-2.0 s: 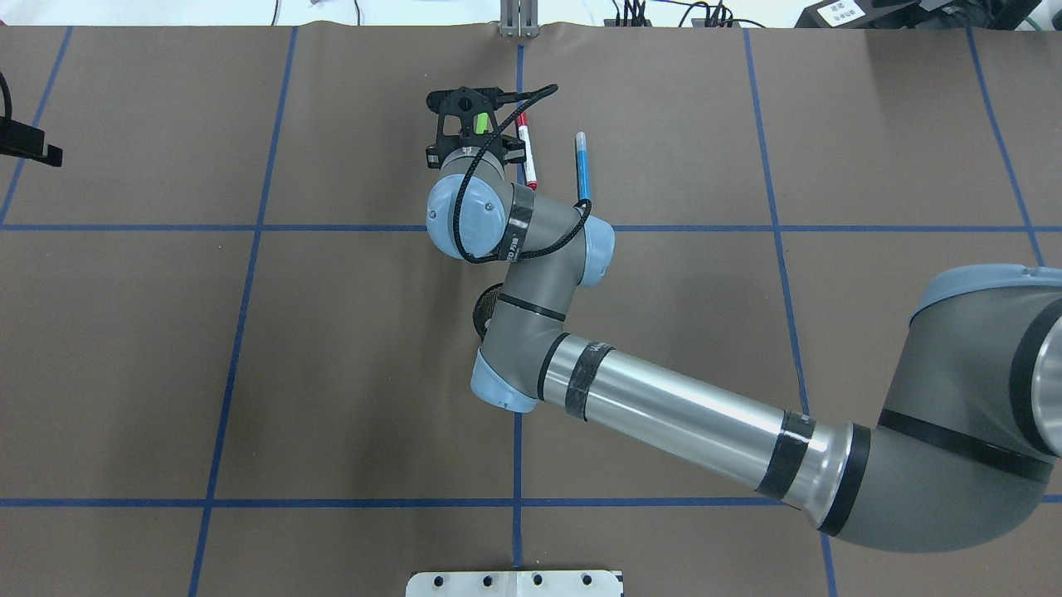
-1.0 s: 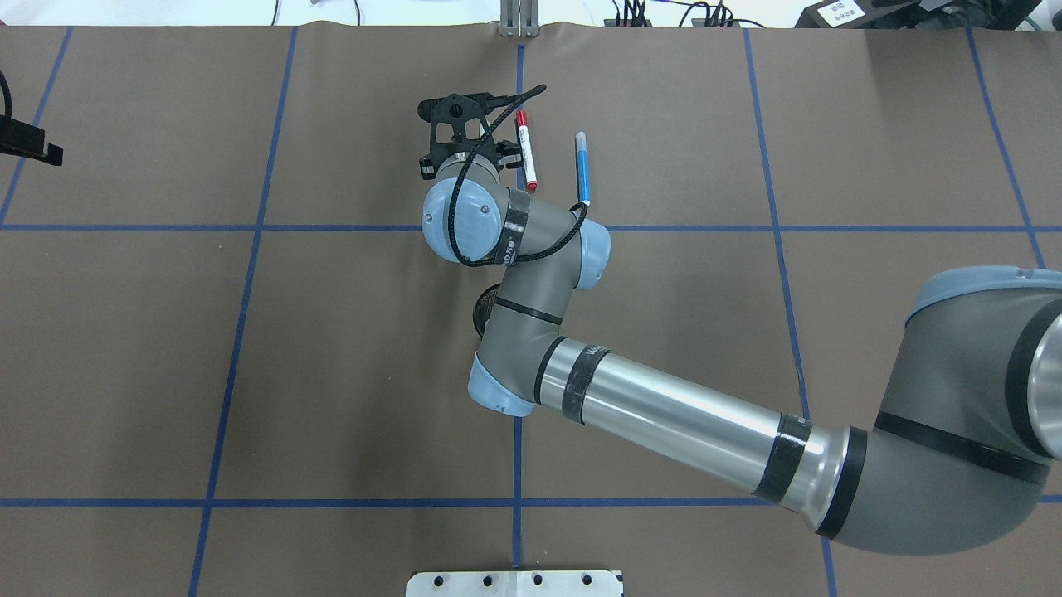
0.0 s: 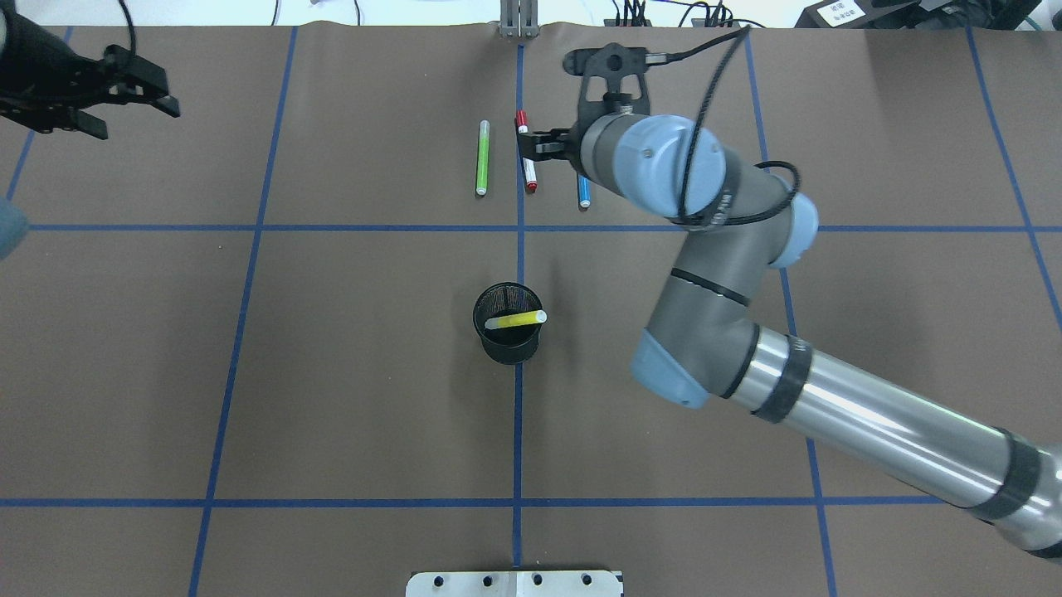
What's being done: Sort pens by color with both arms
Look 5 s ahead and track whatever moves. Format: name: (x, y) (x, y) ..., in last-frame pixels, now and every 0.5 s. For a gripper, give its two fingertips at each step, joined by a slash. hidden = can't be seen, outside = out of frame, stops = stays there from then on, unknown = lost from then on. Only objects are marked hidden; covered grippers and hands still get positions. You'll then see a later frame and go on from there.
robot's left gripper: (110, 131)/(178, 112) (267, 181)/(343, 165) (382, 232)/(457, 217) (465, 240)/(533, 225) (503, 283)/(558, 274) (511, 303)/(555, 297) (519, 317)/(547, 314) (527, 317)/(538, 316) (532, 313)/(543, 312) (498, 264)/(512, 262) (450, 149)/(464, 146)
robot's right gripper: (544, 140)/(607, 136) (731, 150)/(793, 150) (829, 162)/(892, 154) (859, 179)/(923, 170) (887, 188)/(950, 177) (894, 192)/(958, 181) (893, 193)/(956, 182) (892, 193)/(955, 181) (889, 192)/(950, 181) (888, 188)/(948, 177) (894, 181)/(955, 171)

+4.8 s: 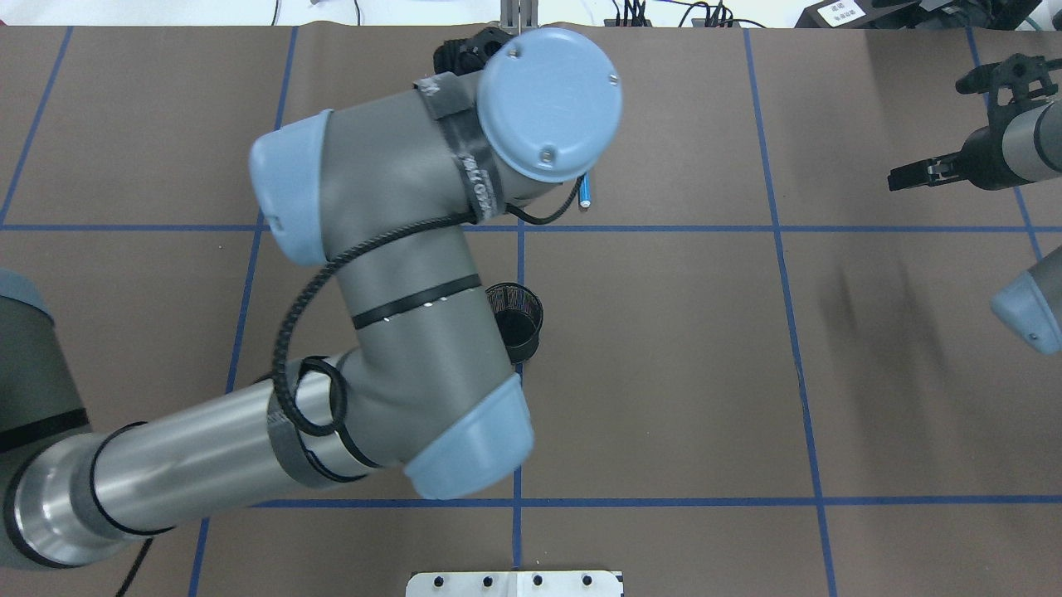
yellow marker: hidden hidden (413, 99) (411, 111) (420, 128) (429, 138) (436, 143) stops
robot's left gripper: (474, 197)/(489, 195) (424, 115)/(436, 112) (412, 92)/(423, 89) (408, 111)/(418, 108) (417, 125)/(427, 122) (421, 133)/(434, 129) (410, 136)/(454, 126) (385, 109)/(445, 105) (237, 80)/(304, 92) (18, 84)/(87, 102) outside
robot's right gripper: (891, 184)/(952, 173) (897, 178)/(958, 168) (900, 176)/(961, 166) (901, 176)/(963, 166) (902, 177)/(964, 166) (902, 177)/(964, 167) (901, 176)/(963, 165) (903, 157)/(965, 147) (944, 128)/(1009, 122) (1006, 125)/outside (1045, 135)/outside

